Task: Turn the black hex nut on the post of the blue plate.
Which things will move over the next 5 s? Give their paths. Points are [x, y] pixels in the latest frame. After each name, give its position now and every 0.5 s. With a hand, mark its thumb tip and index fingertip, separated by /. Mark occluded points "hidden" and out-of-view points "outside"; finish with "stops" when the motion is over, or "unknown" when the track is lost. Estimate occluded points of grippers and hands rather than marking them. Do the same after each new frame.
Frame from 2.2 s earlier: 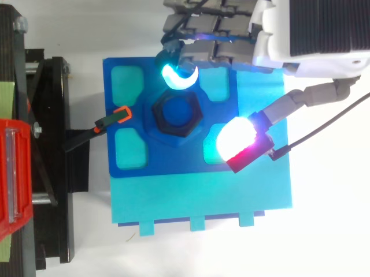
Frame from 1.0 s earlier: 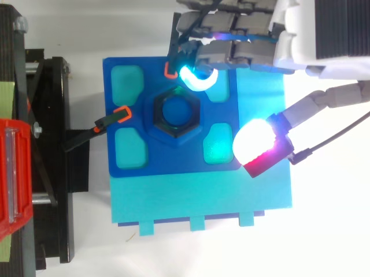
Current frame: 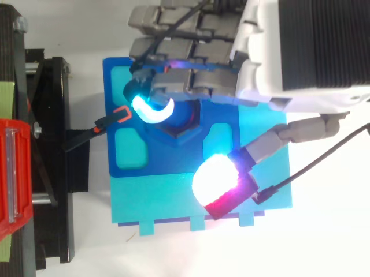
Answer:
five-fingered robot hand: [201, 192]/[152, 114] [195, 199]/[146, 123] [191, 192]/[144, 115] [183, 185]/[139, 119] [182, 167]/[136, 118] [182, 159]/[137, 116] [183, 154]/[140, 111] [186, 149]/[144, 103] [192, 146]/[151, 94] [198, 143]/[158, 85] [202, 140]/[159, 79]

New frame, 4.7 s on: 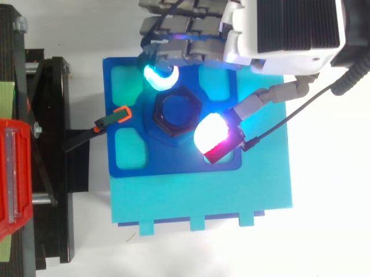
five-fingered robot hand: [201, 141]/[161, 82] [203, 138]/[157, 77] [205, 136]/[153, 73] [193, 144]/[137, 92] [188, 160]/[131, 106] [188, 151]/[135, 103] [189, 147]/[137, 100] [191, 144]/[143, 96] [193, 142]/[145, 93] [196, 143]/[146, 92] [200, 149]/[148, 92]

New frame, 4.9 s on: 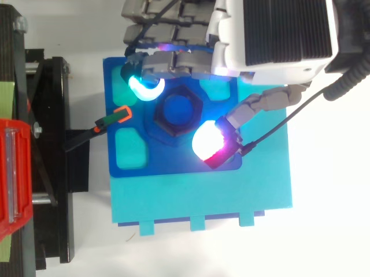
five-fingered robot hand: [199, 148]/[147, 92] [207, 154]/[150, 93] [213, 154]/[155, 90] [220, 151]/[163, 87] [230, 147]/[175, 82] [242, 143]/[186, 78] [245, 139]/[182, 78] [227, 143]/[154, 87] [203, 146]/[142, 113] [208, 151]/[140, 113] [208, 139]/[136, 116]

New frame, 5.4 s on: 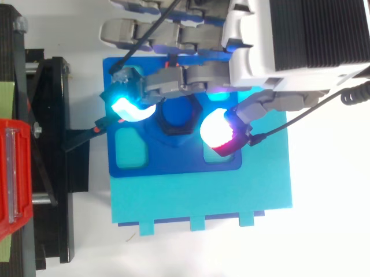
five-fingered robot hand: [207, 135]/[135, 113] [197, 137]/[129, 113] [197, 137]/[130, 109] [197, 137]/[130, 105] [199, 137]/[133, 102] [201, 136]/[137, 102] [202, 137]/[138, 104] [202, 140]/[140, 106] [203, 145]/[142, 110] [202, 144]/[143, 110] [200, 140]/[144, 108]

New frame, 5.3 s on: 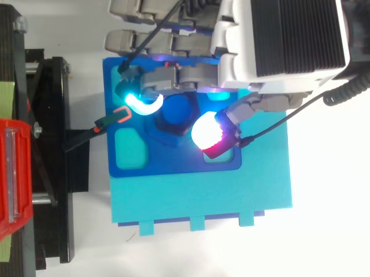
five-fingered robot hand: [198, 137]/[145, 106] [198, 138]/[145, 106] [195, 139]/[142, 107] [195, 139]/[143, 108] [193, 142]/[142, 108] [190, 145]/[141, 108] [193, 146]/[142, 107] [200, 151]/[146, 97] [204, 154]/[150, 89] [207, 151]/[155, 86] [211, 150]/[159, 84]

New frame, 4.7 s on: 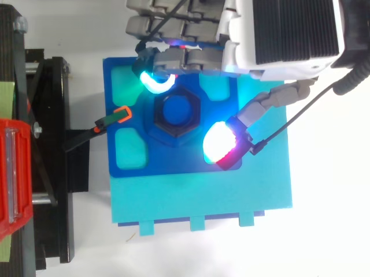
five-fingered robot hand: [209, 149]/[158, 85] [212, 150]/[159, 84] [214, 150]/[161, 84] [223, 149]/[166, 83] [229, 145]/[175, 79] [237, 142]/[183, 77] [244, 133]/[189, 73] [242, 131]/[185, 76] [212, 155]/[150, 106] [205, 163]/[143, 133] [205, 168]/[139, 137]

